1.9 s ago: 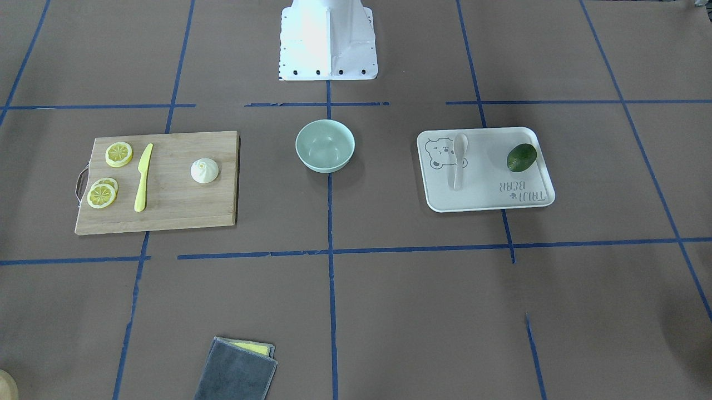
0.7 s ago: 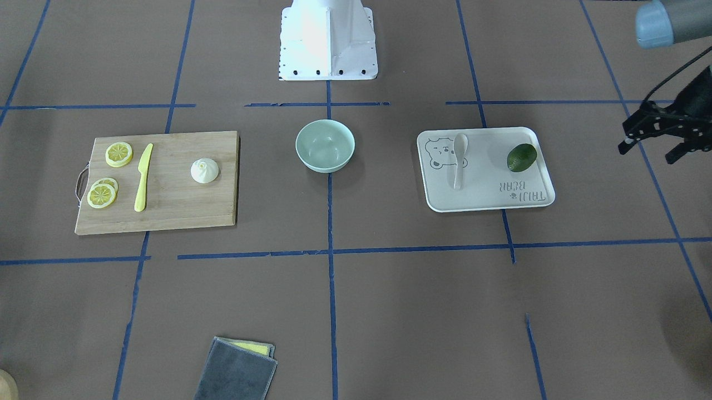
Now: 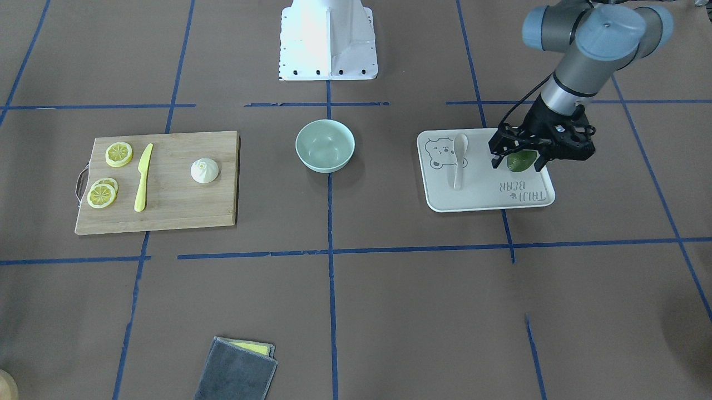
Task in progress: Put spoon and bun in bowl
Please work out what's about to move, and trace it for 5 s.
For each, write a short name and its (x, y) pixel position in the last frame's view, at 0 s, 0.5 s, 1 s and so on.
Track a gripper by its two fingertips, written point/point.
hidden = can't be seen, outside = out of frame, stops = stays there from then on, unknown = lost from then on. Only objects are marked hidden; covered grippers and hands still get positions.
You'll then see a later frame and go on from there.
white spoon: (459, 159) (459, 159) (459, 159) (459, 159) (462, 159) (465, 160) (462, 160) (440, 160) (423, 160) (417, 162) (390, 162)
robot's left gripper: (536, 170)/(497, 166) (488, 173)/(454, 173) (474, 172)/(444, 172) (470, 172)/(445, 172) (463, 172)/(452, 173) (461, 169)/(454, 169) (464, 170)/(458, 170) (434, 170)/(428, 170) (423, 169)/(416, 169) (416, 171)/(410, 171) (382, 173)/(375, 173)
robot's right gripper: outside outside outside (5, 156)/outside (38, 154)/outside (90, 155)/(46, 158) (166, 158)/(125, 160) (214, 166)/(174, 167) (216, 171)/(180, 171) (215, 173)/(188, 173) (207, 170)/(202, 170)

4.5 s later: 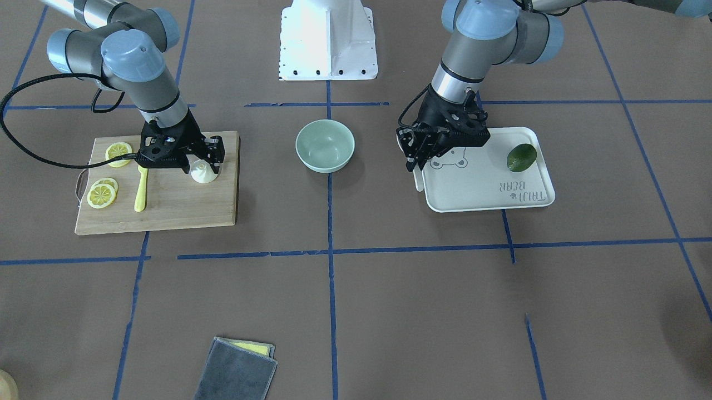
white spoon: (416, 162) (388, 161) (360, 161) (332, 160) stops
white round bun: (205, 170) (205, 169) (205, 167) (206, 166) (256, 153) (305, 141) (313, 139) (320, 137) stops
robot's left gripper: (415, 171)/(408, 171) (379, 172)/(372, 173) (349, 166)/(342, 167) (350, 161)/(329, 162) (399, 174)/(361, 172) (471, 192)/(428, 189) (510, 200)/(465, 199) (513, 201)/(468, 200) (532, 204)/(486, 202) (628, 209)/(577, 203) outside/(689, 189)
robot's right gripper: (215, 173)/(189, 173) (207, 170)/(203, 170) (204, 166)/(199, 166) (203, 165)/(200, 165) (239, 157)/(235, 157) (304, 141)/(301, 142) (328, 136)/(324, 136) (338, 132)/(308, 138) (279, 150)/(237, 157) (153, 170)/(102, 179) (25, 174)/outside

